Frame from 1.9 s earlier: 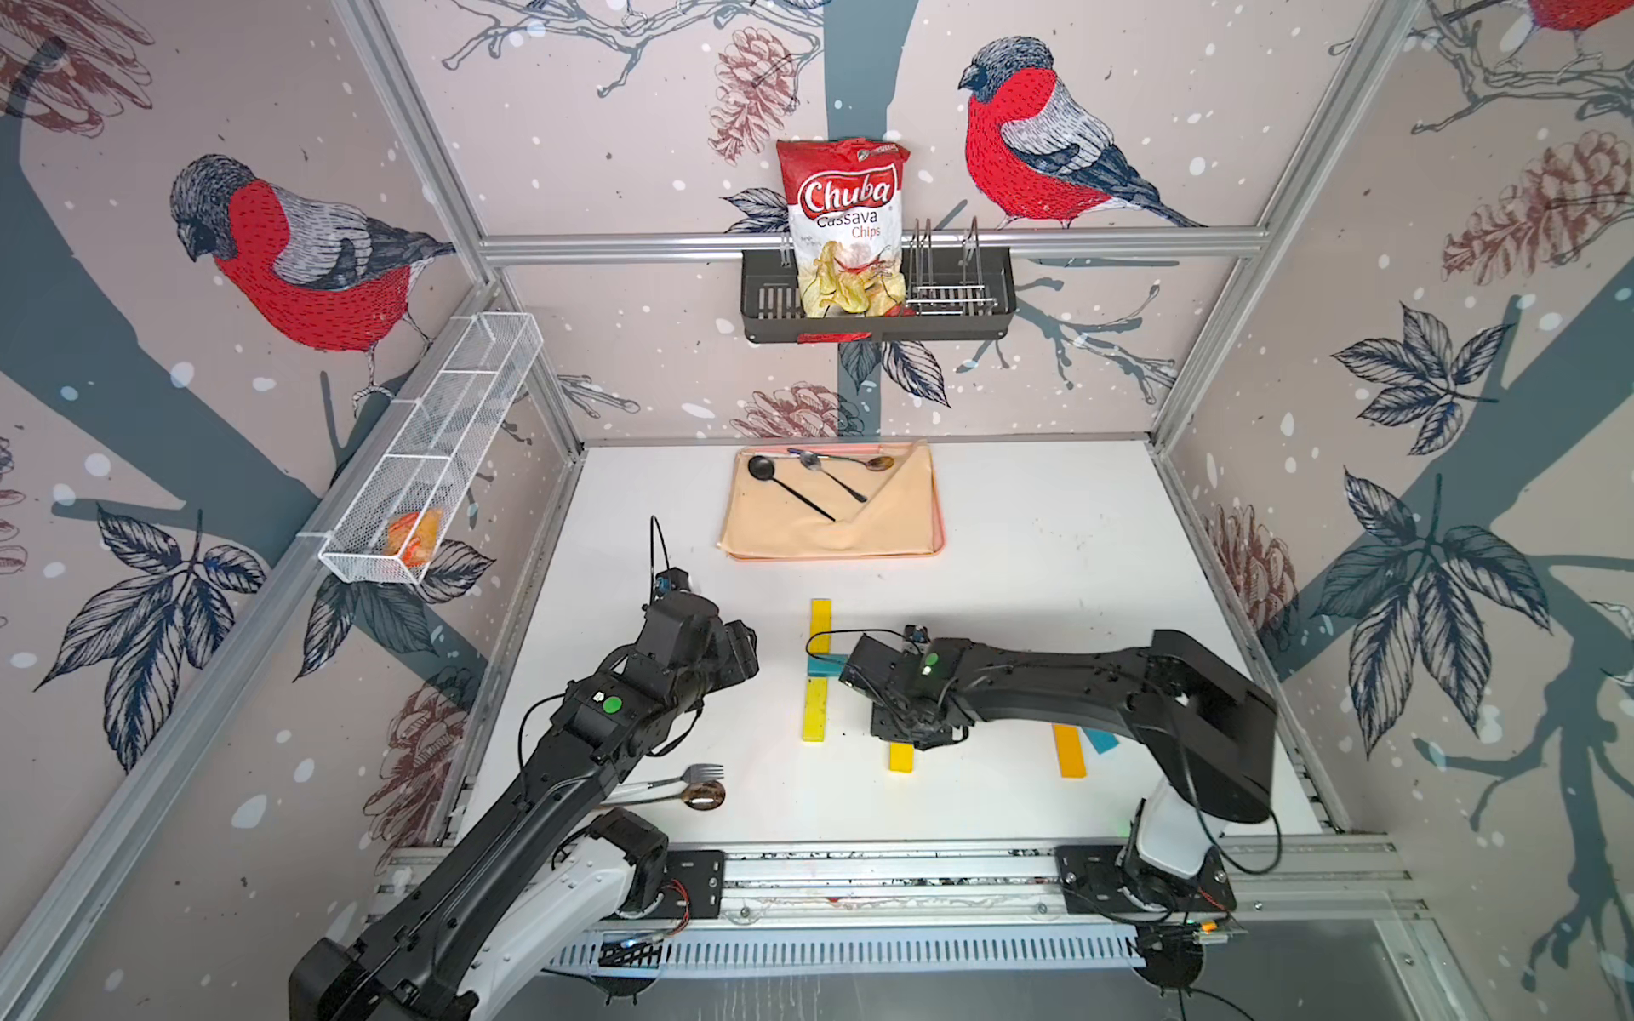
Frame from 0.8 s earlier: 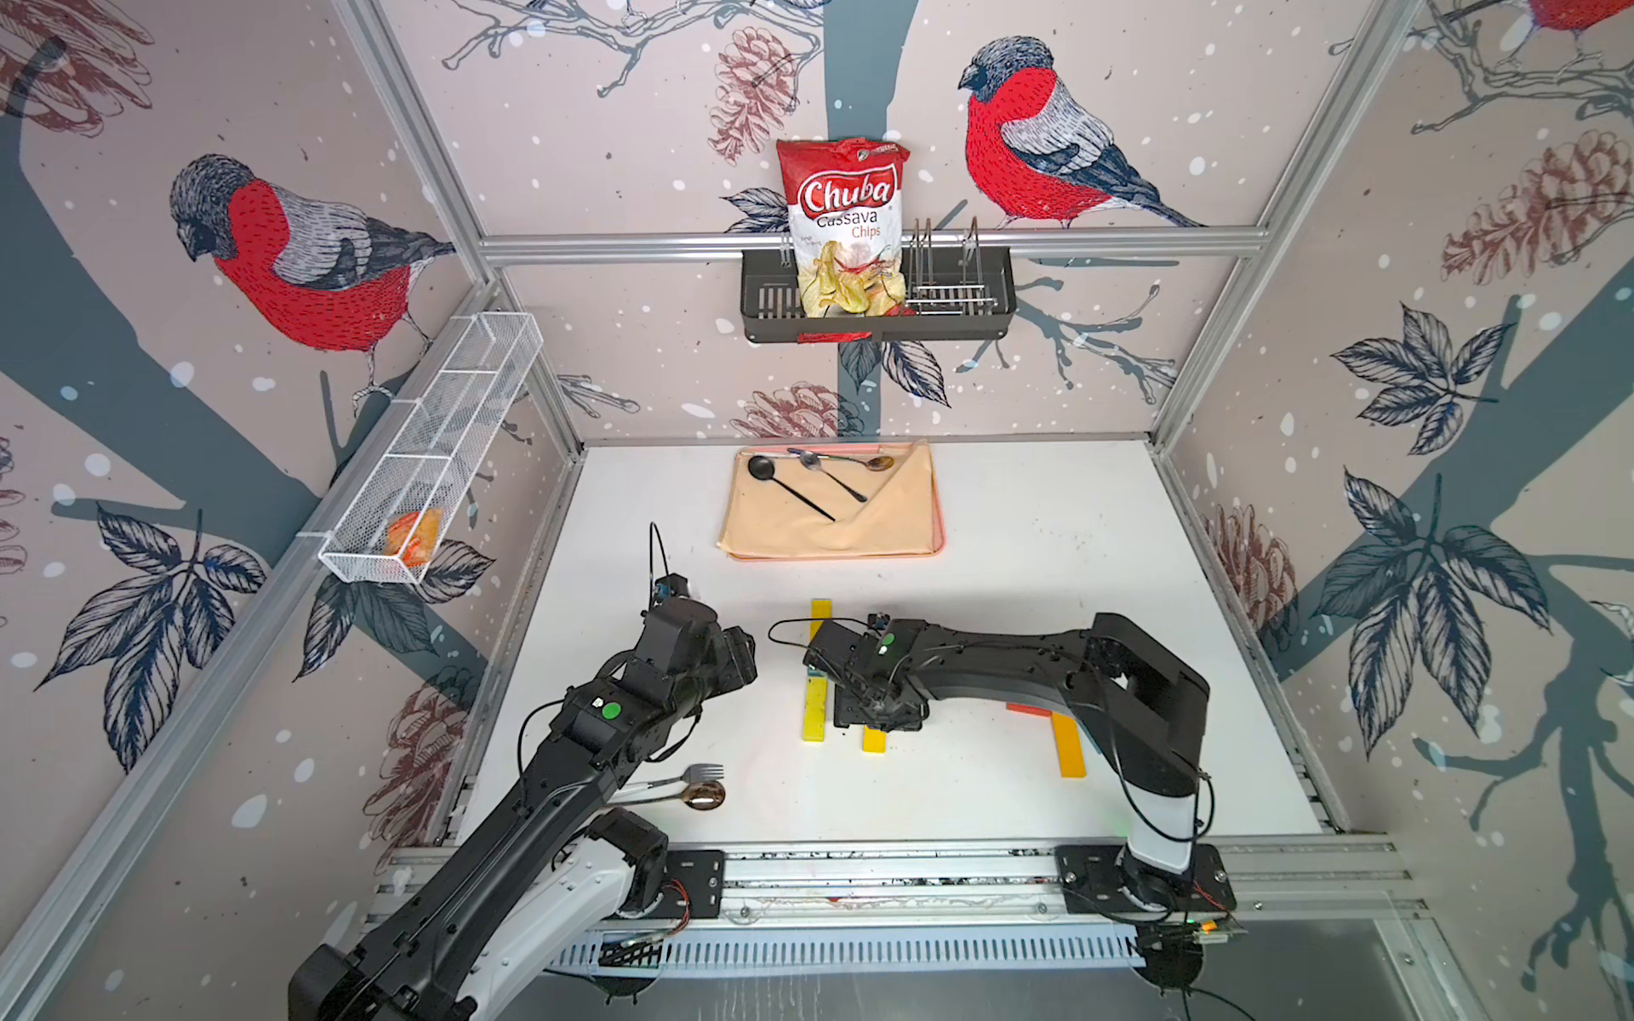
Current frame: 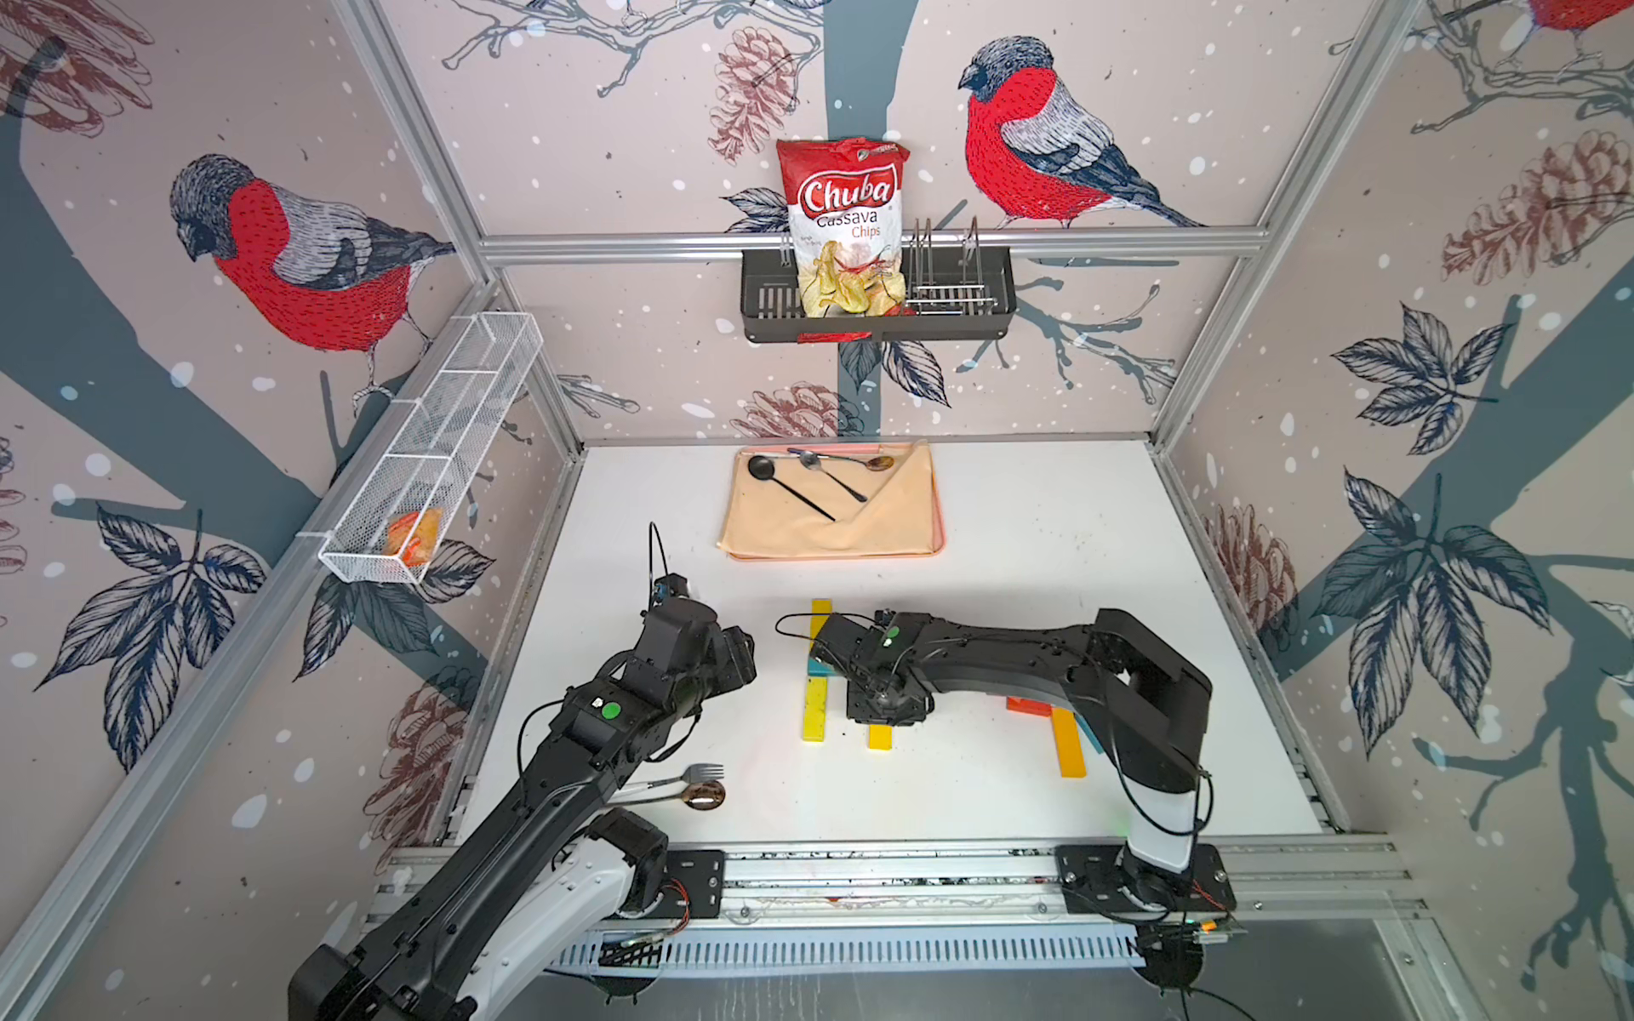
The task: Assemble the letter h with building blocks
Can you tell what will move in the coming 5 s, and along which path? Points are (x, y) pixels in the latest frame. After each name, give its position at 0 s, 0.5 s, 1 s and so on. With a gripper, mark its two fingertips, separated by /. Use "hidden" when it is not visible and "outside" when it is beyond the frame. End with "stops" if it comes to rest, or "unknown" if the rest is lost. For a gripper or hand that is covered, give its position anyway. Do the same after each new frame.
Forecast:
robot's left gripper: (708, 655)/(750, 641) (708, 655)/(749, 641) (708, 655)/(749, 641) (708, 655)/(749, 641) (737, 691)/(774, 680) (798, 755)/(808, 752) (809, 752)/(814, 751) stops
robot's right gripper: (868, 709)/(889, 710) (868, 707)/(888, 708) (866, 704)/(886, 706) (850, 700)/(890, 704) (843, 701)/(890, 705) (871, 677)/(920, 685) (889, 672)/(938, 683) stops

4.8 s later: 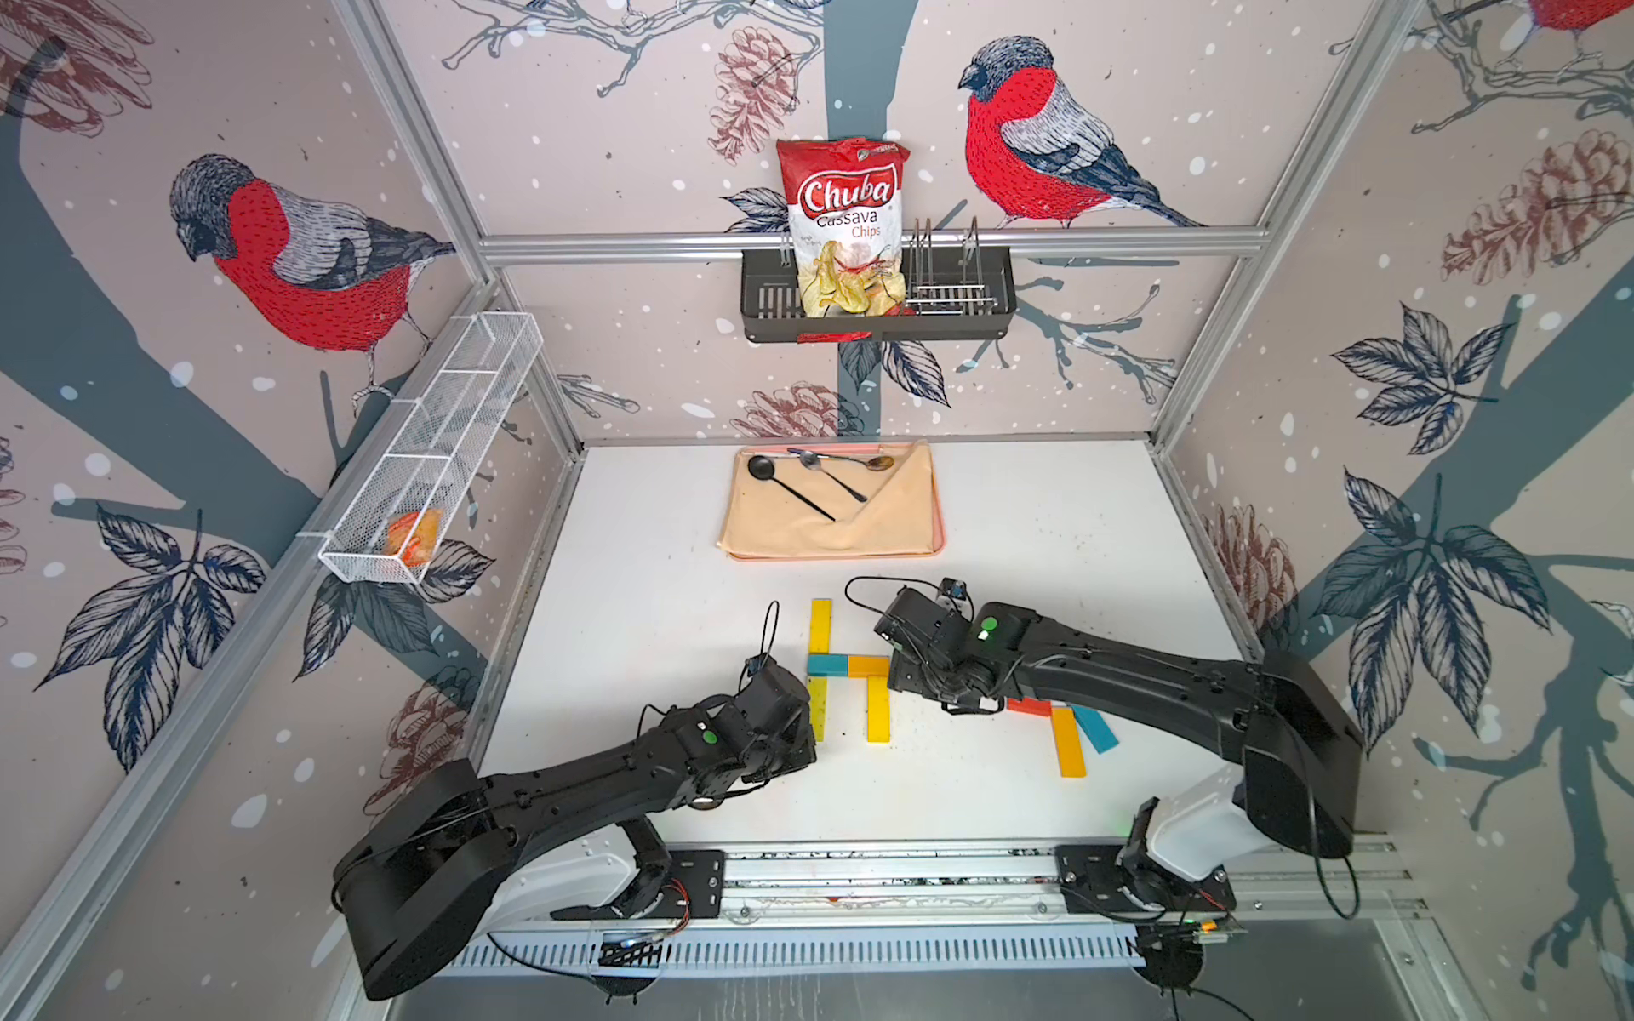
bright orange block: hidden hidden hidden hidden (1021, 679) (1022, 678) (1025, 675) (1011, 650) (946, 626) (919, 620) (930, 633)
robot's left gripper: (807, 745)/(812, 743) (807, 742)/(812, 740) (797, 728)/(824, 720) (718, 593)/(759, 578) (706, 608)/(744, 595) (713, 615)/(750, 604) (715, 622)/(751, 611) (715, 624)/(750, 613) (707, 626)/(742, 613) stops
robot's right gripper: (897, 670)/(944, 682) (897, 669)/(942, 680) (888, 669)/(936, 679) (940, 665)/(991, 681) (1023, 673)/(1070, 696) (1025, 661)/(1065, 681) (1013, 670)/(1040, 682) (1022, 662)/(1040, 669) (926, 623)/(943, 625) (907, 618)/(932, 620) (924, 635)/(941, 638)

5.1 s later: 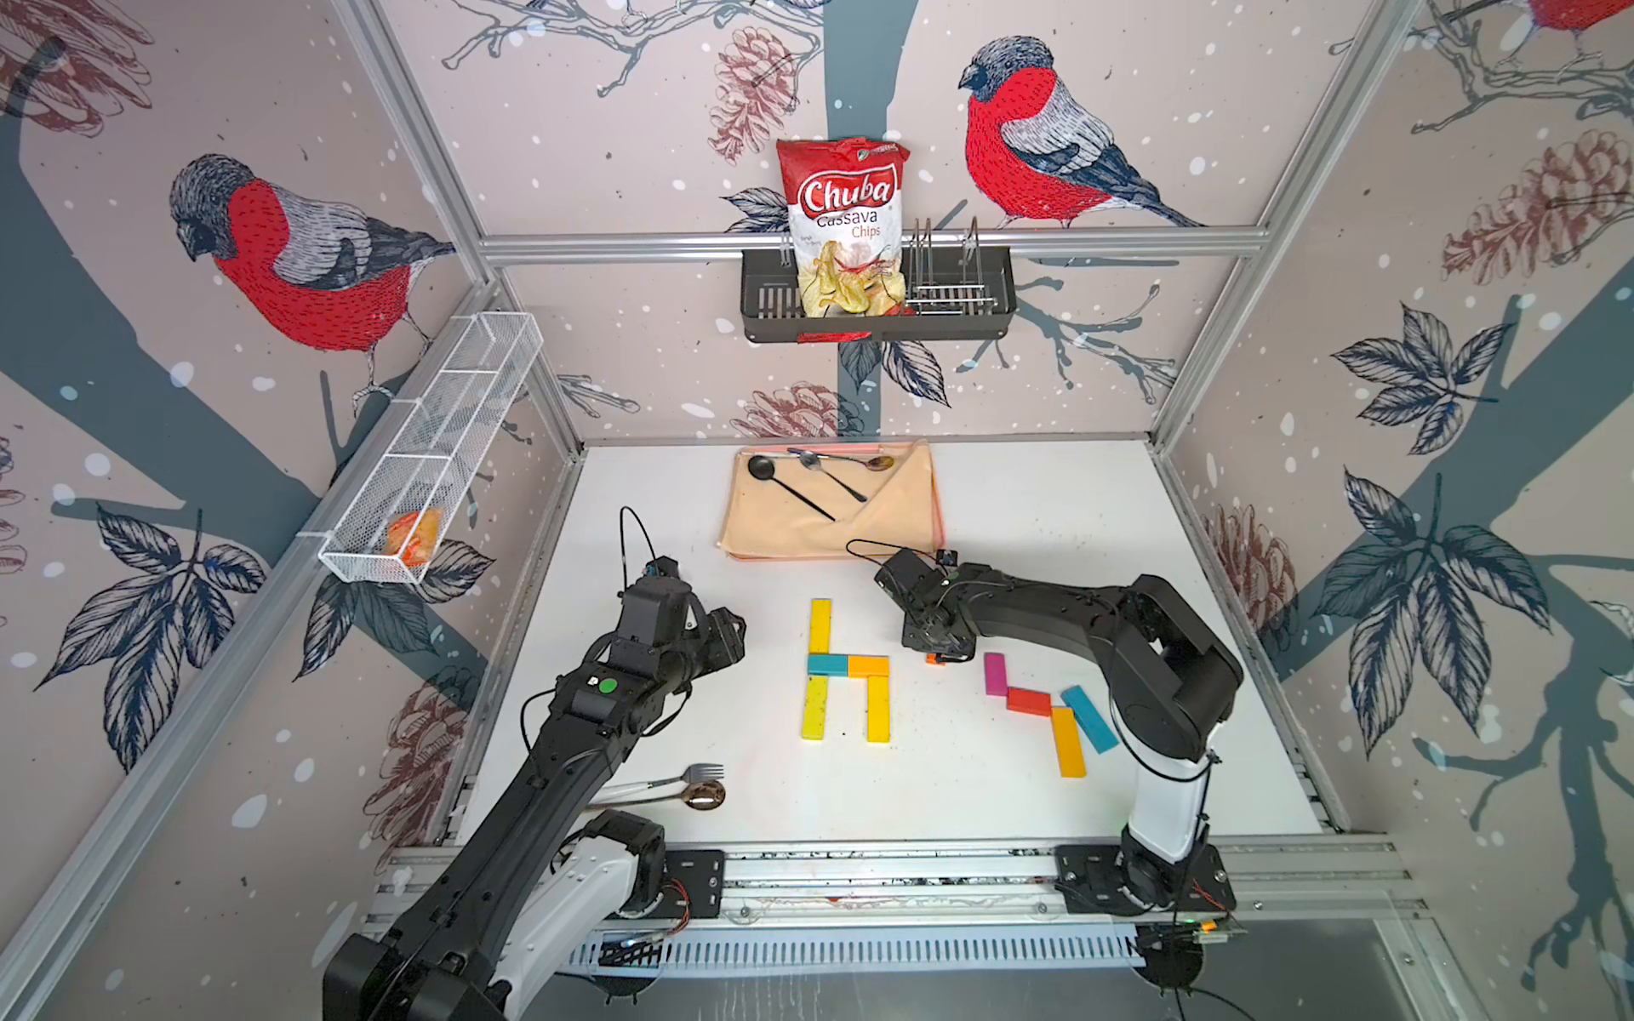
robot's right gripper: (928, 638)/(945, 640) (925, 632)/(942, 633) (916, 628)/(955, 630) (974, 664)/(1020, 672) (979, 671)/(999, 675) (924, 691)/(967, 692) (951, 696)/(1000, 702) (928, 691)/(986, 707) (940, 685)/(973, 696) (932, 680)/(968, 682) (926, 670)/(962, 671)

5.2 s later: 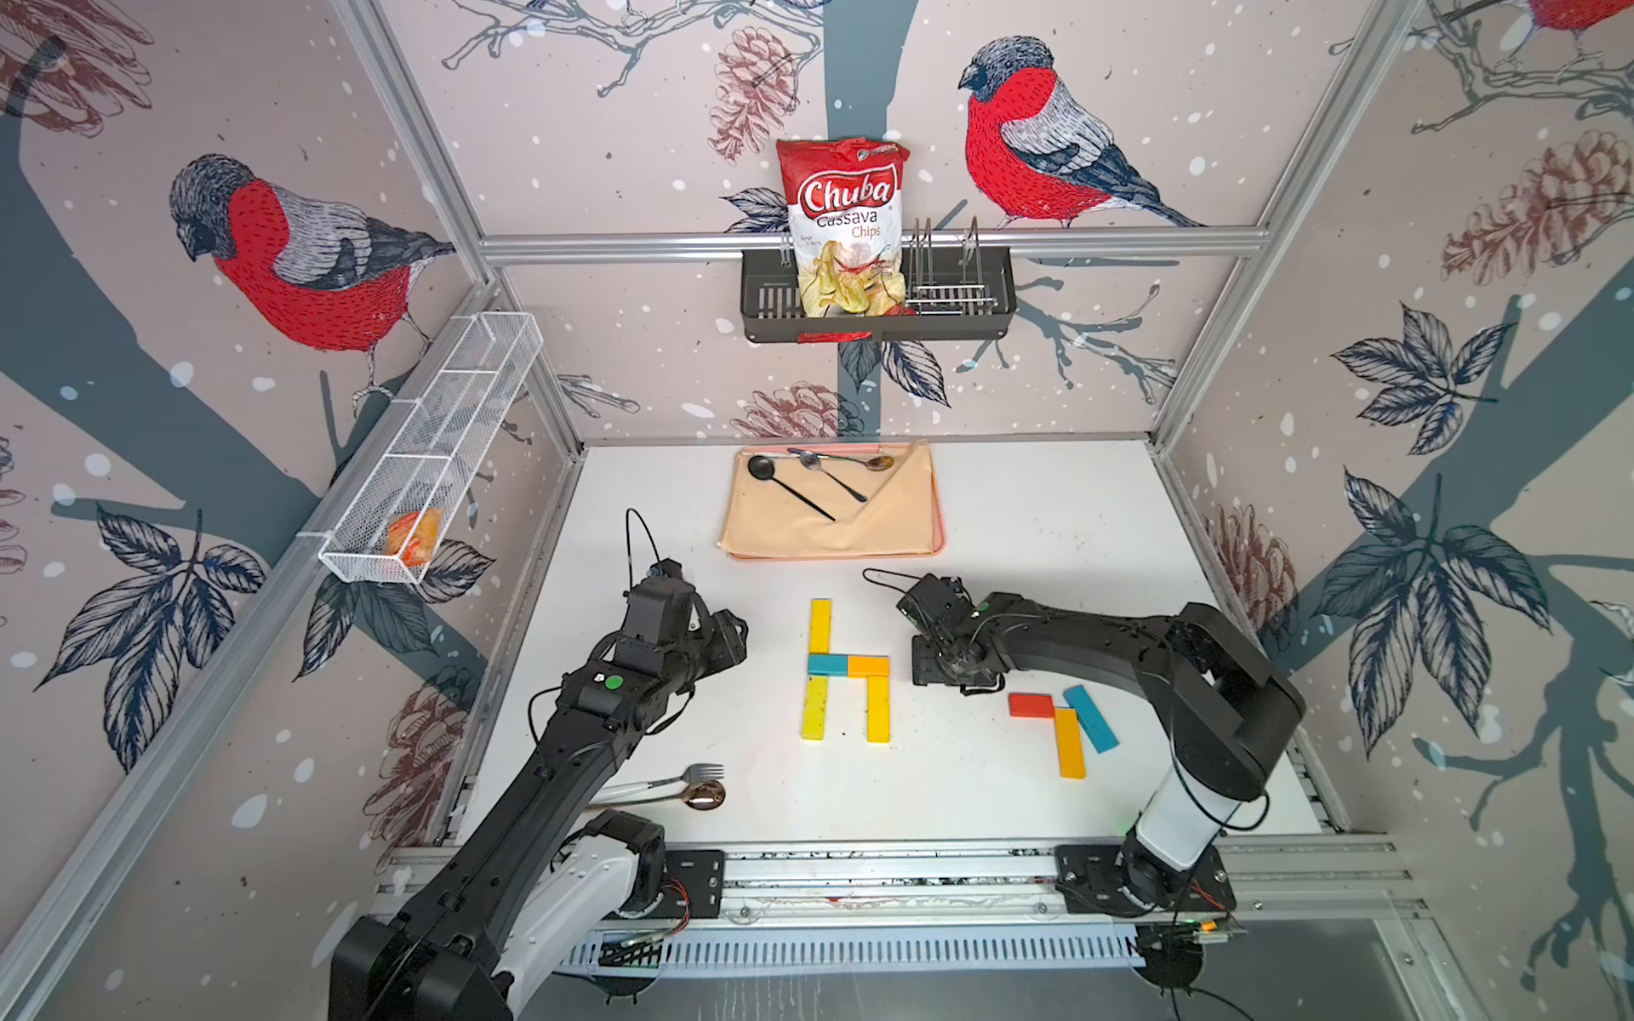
robot's right gripper: (922, 669)/(965, 670) (923, 668)/(968, 670) (926, 668)/(968, 669) (924, 665)/(965, 665) (926, 665)/(963, 665) (929, 664)/(965, 665) (921, 662)/(974, 663) (983, 655)/(1044, 673) (995, 694)/(1049, 709) (1001, 697)/(1038, 707) (990, 665)/(1027, 673)

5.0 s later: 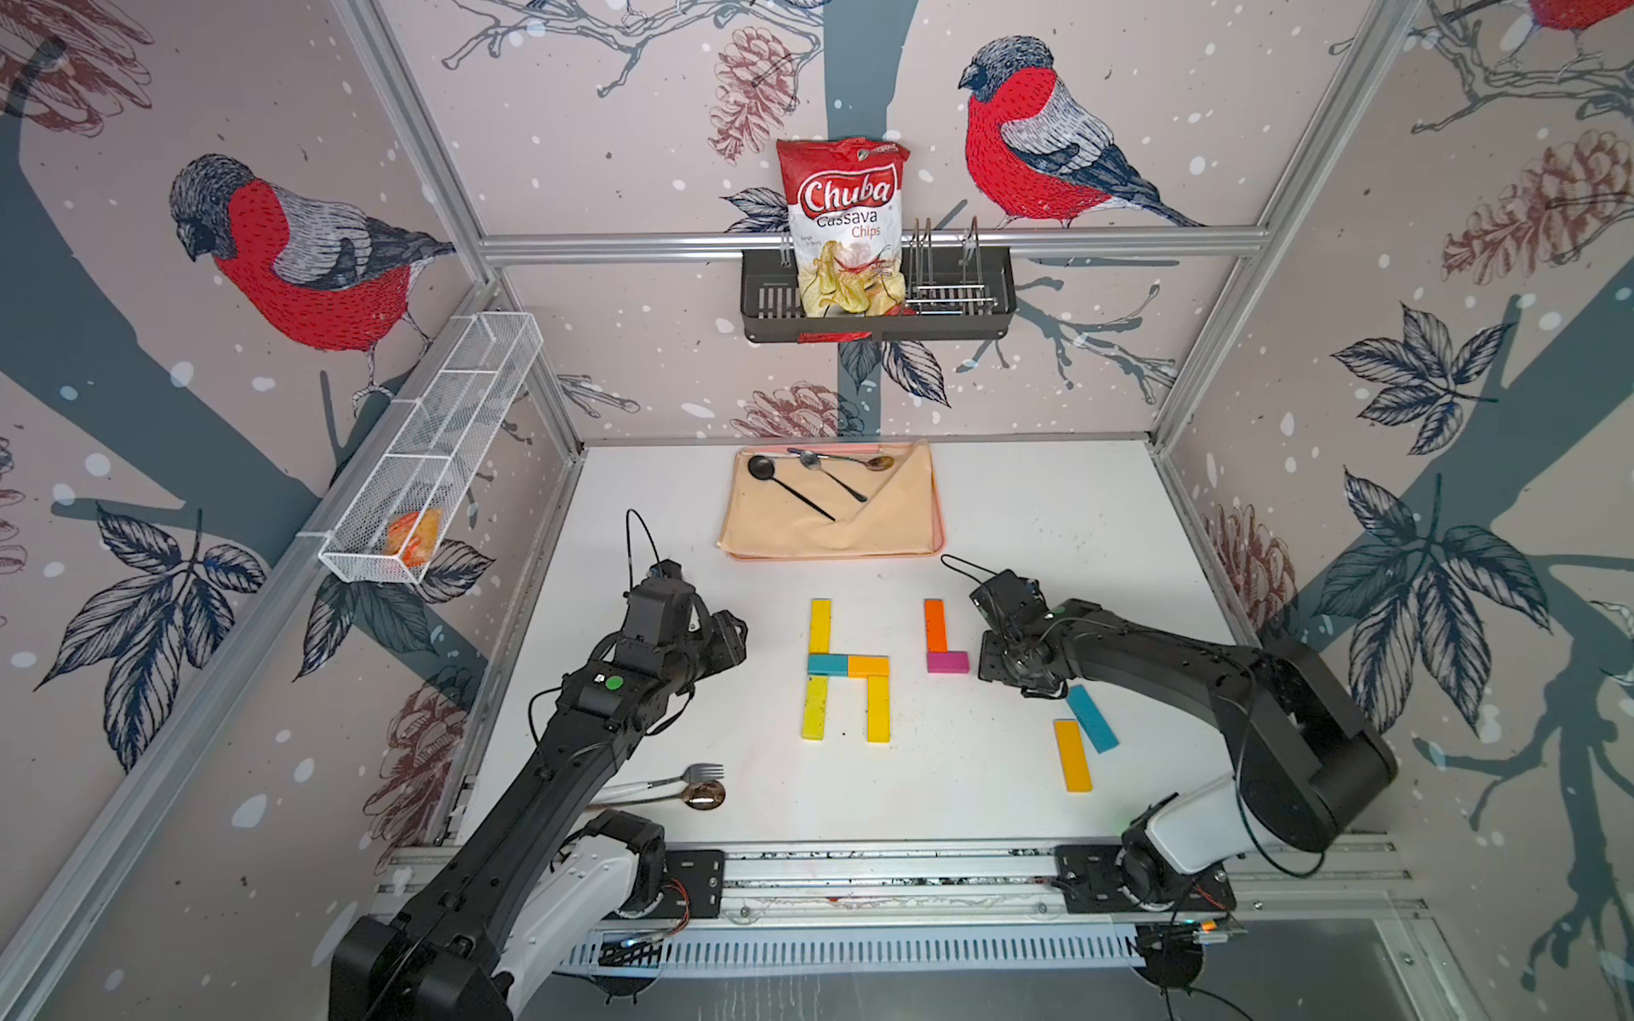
robot's right gripper: (989, 665)/(1026, 672) (981, 650)/(1036, 663) (995, 657)/(1033, 675) (985, 652)/(1018, 669) (981, 640)/(1020, 661) (974, 637)/(1015, 658) (967, 633)/(1008, 652) (974, 623)/(1015, 642) (990, 691)/(1027, 703) (996, 683)/(1032, 695) (997, 677)/(1033, 689)

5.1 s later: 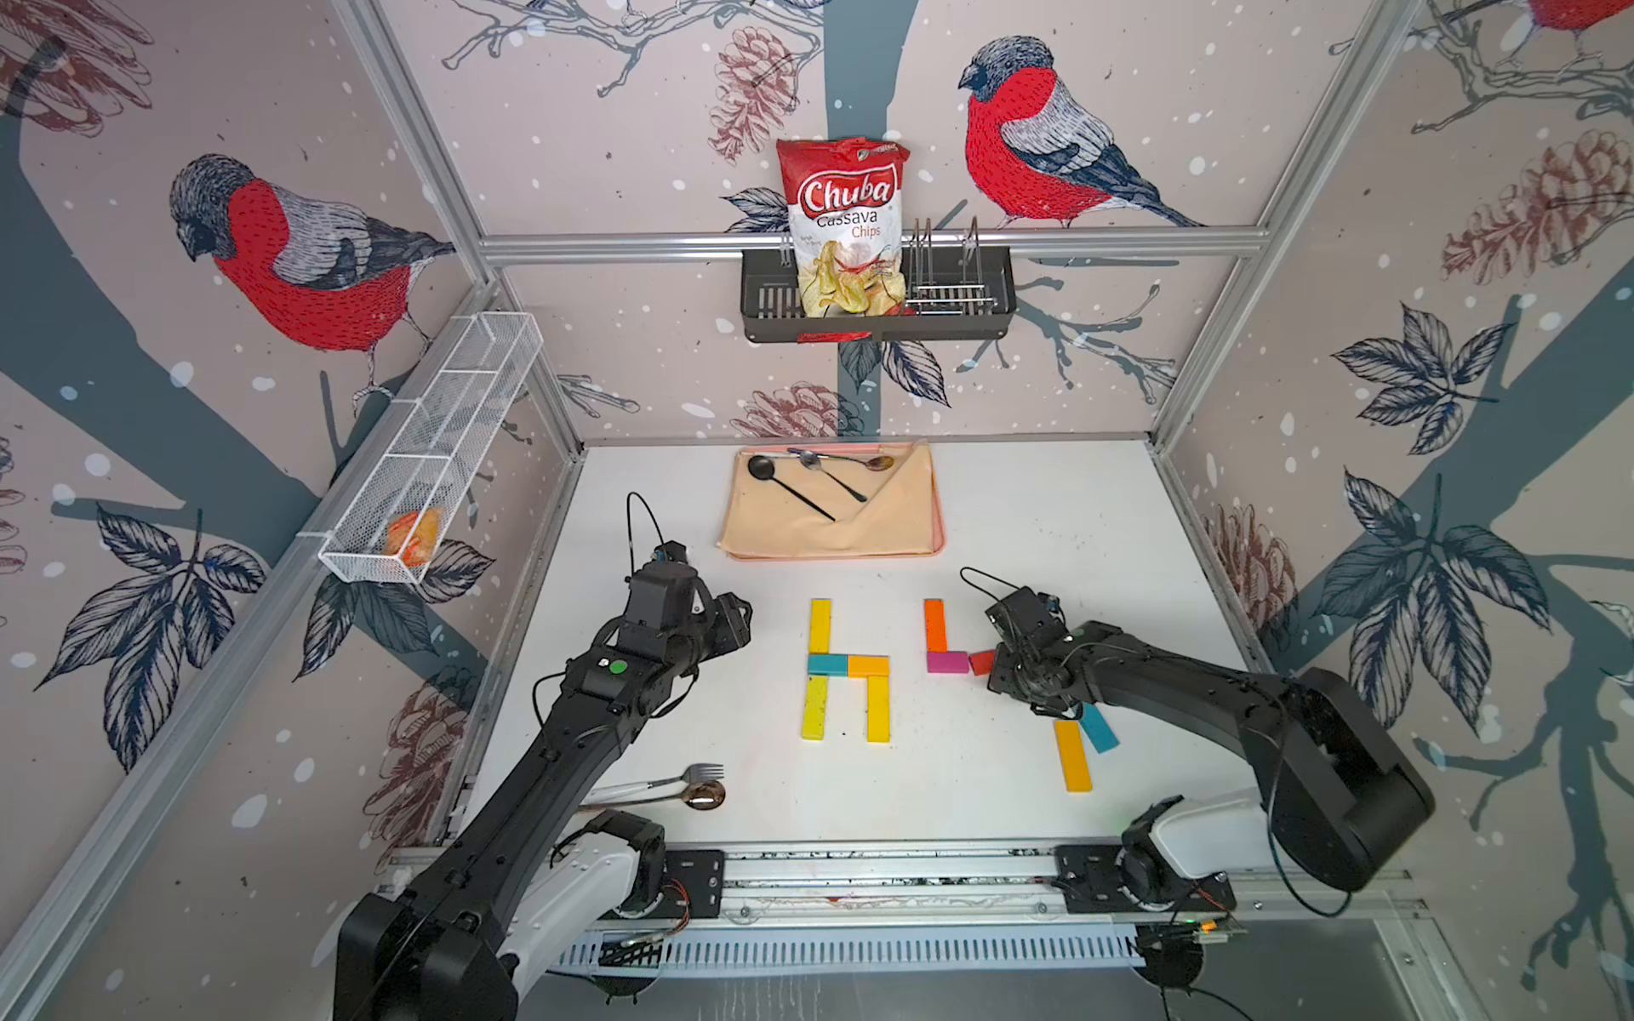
robot's left gripper: (717, 620)/(749, 609) (721, 630)/(753, 619) (767, 643)/(790, 639) (767, 643)/(790, 639) (765, 642)/(788, 638) (765, 645)/(788, 641) (767, 644)/(790, 640) (779, 653)/(800, 650) stops
robot's right gripper: (997, 677)/(1032, 688) (986, 661)/(1020, 673) (960, 671)/(992, 683) (955, 662)/(986, 675) (953, 650)/(984, 664) (984, 621)/(1024, 637) (982, 643)/(1016, 653) (984, 644)/(1017, 653) (970, 641)/(1009, 656) stops

